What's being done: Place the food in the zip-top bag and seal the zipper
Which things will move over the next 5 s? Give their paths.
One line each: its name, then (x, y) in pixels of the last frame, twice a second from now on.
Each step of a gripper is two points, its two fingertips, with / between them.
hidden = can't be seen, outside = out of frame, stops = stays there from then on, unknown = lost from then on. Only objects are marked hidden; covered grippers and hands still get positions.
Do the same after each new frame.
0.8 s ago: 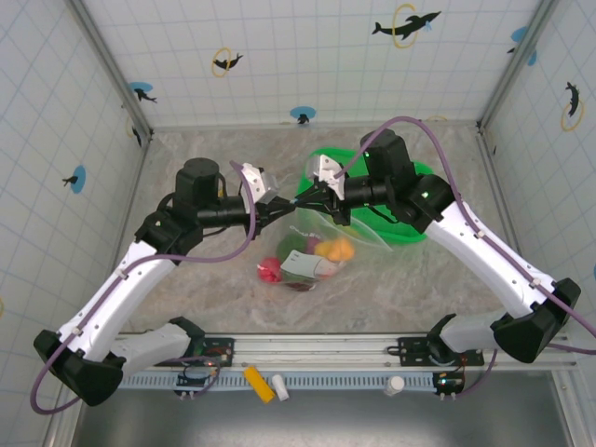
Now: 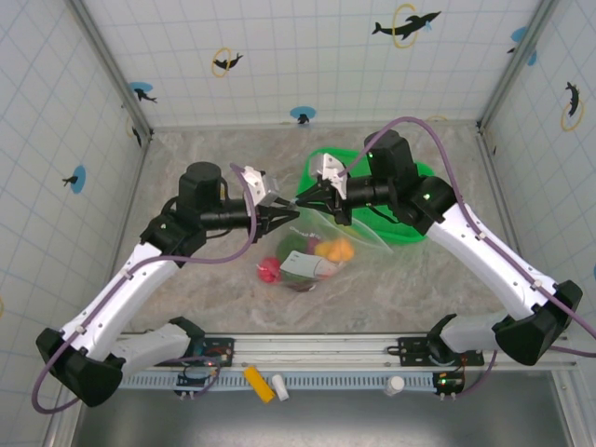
clear zip-top bag of toy food: (314, 247) (313, 246) (310, 242) (302, 237) (286, 227) (272, 218) (264, 217) (239, 241) (261, 247) (278, 257) (285, 266)
robot's left gripper: (296, 208)/(298, 215) (302, 209)/(302, 209) (298, 209)/(298, 209) (289, 203)/(289, 203) (262, 185)/(262, 185) (241, 175)/(241, 175) (234, 173)/(234, 173) (218, 188)/(218, 188) (272, 188)/(272, 188) (331, 234)/(333, 238) (316, 209)/(336, 231)
robot's right gripper: (298, 203)/(298, 201) (297, 203)/(298, 201) (302, 205)/(302, 203) (307, 205)/(308, 203) (328, 203)/(329, 201) (342, 201)/(343, 200) (337, 213)/(338, 212) (288, 286)/(288, 284) (291, 291)/(297, 266) (358, 206)/(383, 192) (399, 183)/(432, 184)

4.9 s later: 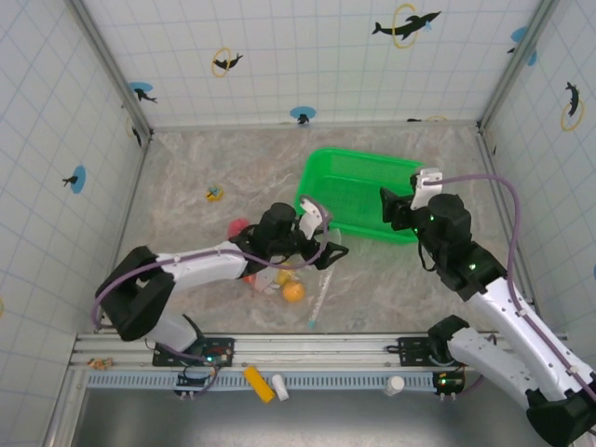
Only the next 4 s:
green plastic basket: (366, 195) (366, 195) (364, 194) (359, 192) (357, 191) (352, 188) (347, 185) stops
robot's left gripper: (329, 230)/(347, 251) (235, 187)/(267, 195) (174, 220)/(207, 217) (174, 238)/(205, 233) (184, 234)/(214, 231) stops
robot's right gripper: (382, 190)/(410, 185) (452, 187)/(480, 200) (430, 228)/(453, 229) (421, 233)/(443, 235) (417, 227)/(440, 230) stops

